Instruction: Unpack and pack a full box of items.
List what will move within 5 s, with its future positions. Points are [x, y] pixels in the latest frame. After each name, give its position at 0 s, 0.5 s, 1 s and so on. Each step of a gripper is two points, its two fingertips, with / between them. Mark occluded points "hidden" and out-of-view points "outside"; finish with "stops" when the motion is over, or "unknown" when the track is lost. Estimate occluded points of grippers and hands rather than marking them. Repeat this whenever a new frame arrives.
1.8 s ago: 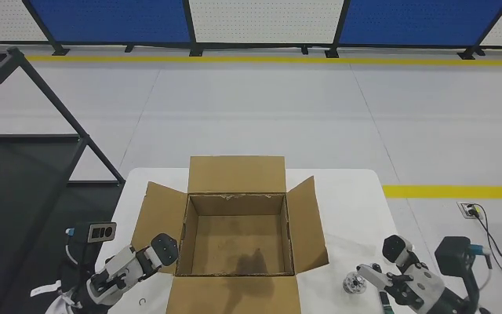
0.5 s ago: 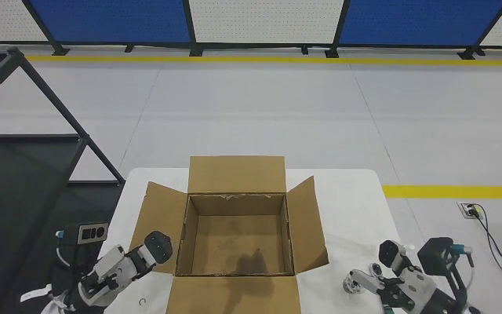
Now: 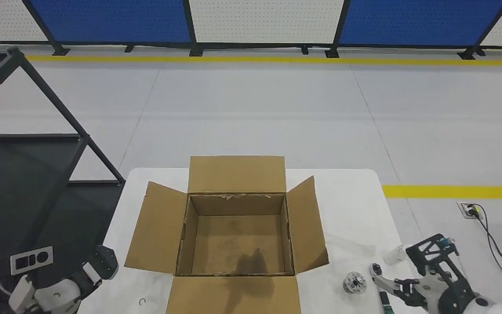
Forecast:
green-handled ratchet wrench: [383, 294] [383, 294] [383, 294] [383, 294] [383, 294] [385, 293] [390, 288] [391, 256] [378, 250] [305, 211] [268, 213]
robot's left gripper: [115, 250]/[21, 283] [114, 248]/[19, 278] [105, 245]/[2, 271] [105, 245]/[2, 270] [103, 246]/[1, 272] [102, 247]/[0, 275] [100, 248]/outside [101, 249]/outside [74, 250]/outside [57, 254]/outside [56, 254]/outside
robot's right gripper: [372, 281]/[420, 257] [371, 294]/[419, 266] [378, 308]/[426, 289] [374, 310]/[412, 295] [376, 304]/[395, 298] [376, 300]/[390, 297] [388, 285]/[389, 285] [385, 250]/[386, 249] [372, 244]/[373, 244] [296, 209]/[298, 207] [265, 210]/[266, 209]

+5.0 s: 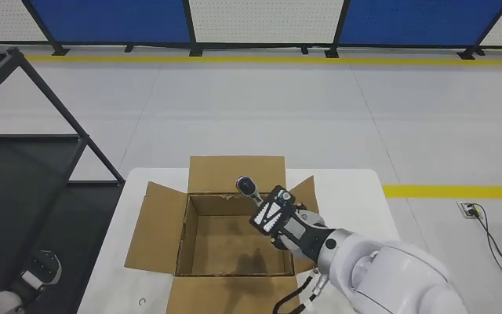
green-handled ratchet wrench: [268, 213] [239, 217] [238, 225] hidden hidden hidden hidden hidden hidden [247, 243] [247, 241]
robot's left gripper: [56, 254]/outside [56, 254]/outside [56, 254]/outside [56, 254]/outside [56, 254]/outside [60, 254]/outside [71, 277]/outside [89, 280]/[14, 302] [111, 280]/[65, 290] [125, 276]/[88, 282] [136, 264]/[102, 266]
robot's right gripper: [265, 210]/[266, 209] [237, 216]/[238, 214] [230, 226]/[231, 225] [243, 237]/[243, 236] [242, 240]/[245, 235] [218, 246]/[237, 212] [205, 248]/[225, 199] [253, 255]/[287, 202] [302, 275]/[345, 231] [312, 276]/[353, 238] [309, 267]/[348, 231]

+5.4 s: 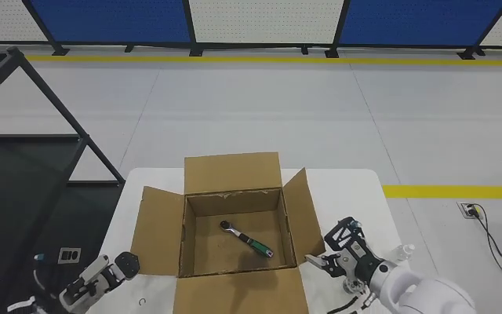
open cardboard box: [235, 235] [234, 234] [234, 232] [234, 232] [232, 230] [232, 226] stops
green-handled ratchet wrench: [247, 239] [247, 238] [246, 237] [246, 237] [246, 235] [245, 231] stops
robot's left gripper: [136, 258]/[101, 259] [142, 284]/[105, 284] [150, 267]/[121, 260] [152, 287]/[122, 283] [152, 264]/[122, 257] [151, 256]/[120, 249] [146, 263]/[109, 259] [137, 269]/[86, 274] [133, 267]/[81, 271] [119, 260]/[54, 265] [119, 260]/[54, 265]
robot's right gripper: [305, 259]/[342, 224] [304, 256]/[341, 221] [305, 257]/[341, 223] [304, 258]/[341, 223] [303, 258]/[339, 223] [295, 249]/[329, 213] [305, 258]/[345, 219] [310, 274]/[351, 228] [316, 278]/[355, 236] [342, 295]/[377, 264] [341, 295]/[375, 269]

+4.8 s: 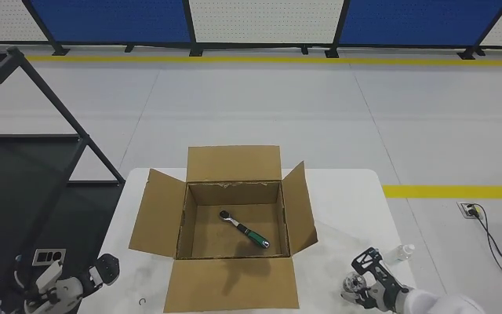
round silver metal part: [355, 283] [355, 283] [355, 262] [348, 243] [326, 232] [282, 216] [253, 208] [242, 205] [243, 208] [245, 210] hidden
robot's left gripper: [119, 260]/[54, 265] [119, 260]/[54, 265] [119, 260]/[54, 265] [119, 260]/[54, 265] [129, 259]/[67, 262] [116, 262]/[47, 268] [104, 262]/[26, 272] [104, 262]/[26, 272] [101, 258]/[21, 268] stops
robot's right gripper: [342, 297]/[376, 270] [342, 291]/[368, 272] [352, 261]/[366, 249] [340, 250]/[356, 234] [323, 232]/[340, 214] [265, 227]/[279, 208] [240, 207]/[256, 194] [233, 206]/[248, 193] [233, 212]/[246, 202] [236, 216]/[249, 206] [238, 219]/[251, 209]

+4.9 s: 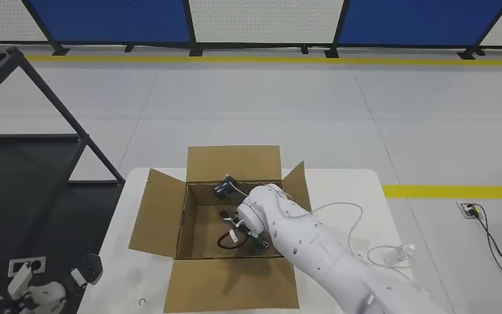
robot's right gripper: [237, 219]/[249, 209] [240, 219]/[252, 210] [237, 219]/[254, 206] [229, 221]/[261, 197] [223, 218]/[255, 192] [228, 233]/[265, 196] [284, 233]/[337, 205] [349, 250]/[406, 248] [353, 252]/[410, 252] [387, 237]/[441, 250] [388, 249]/[437, 256]

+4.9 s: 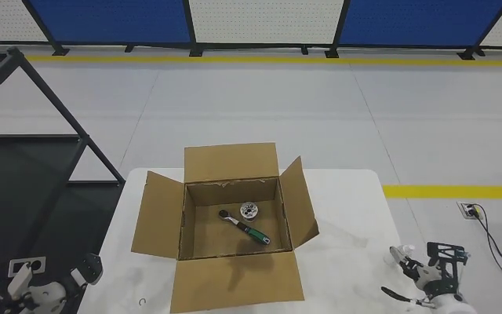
white plastic bottle: [398, 254] [398, 254] [396, 246] [371, 224] [306, 207] hidden hidden hidden hidden hidden hidden
robot's left gripper: [101, 258]/[21, 268] [101, 258]/[21, 268] [101, 258]/[21, 268] [100, 258]/[20, 267] [72, 264]/outside [68, 267]/outside [70, 260]/outside [76, 263]/outside [83, 268]/outside [90, 269]/[9, 280] [95, 270]/[16, 279]
robot's right gripper: [390, 248]/[439, 256] [383, 251]/[423, 255] [395, 240]/[404, 241] [369, 221]/[379, 218] [283, 209]/[294, 202] [261, 218]/[272, 211] [243, 225]/[253, 218] [204, 213]/[211, 206] [204, 213]/[212, 206] [212, 218]/[219, 213] [214, 217]/[221, 212]

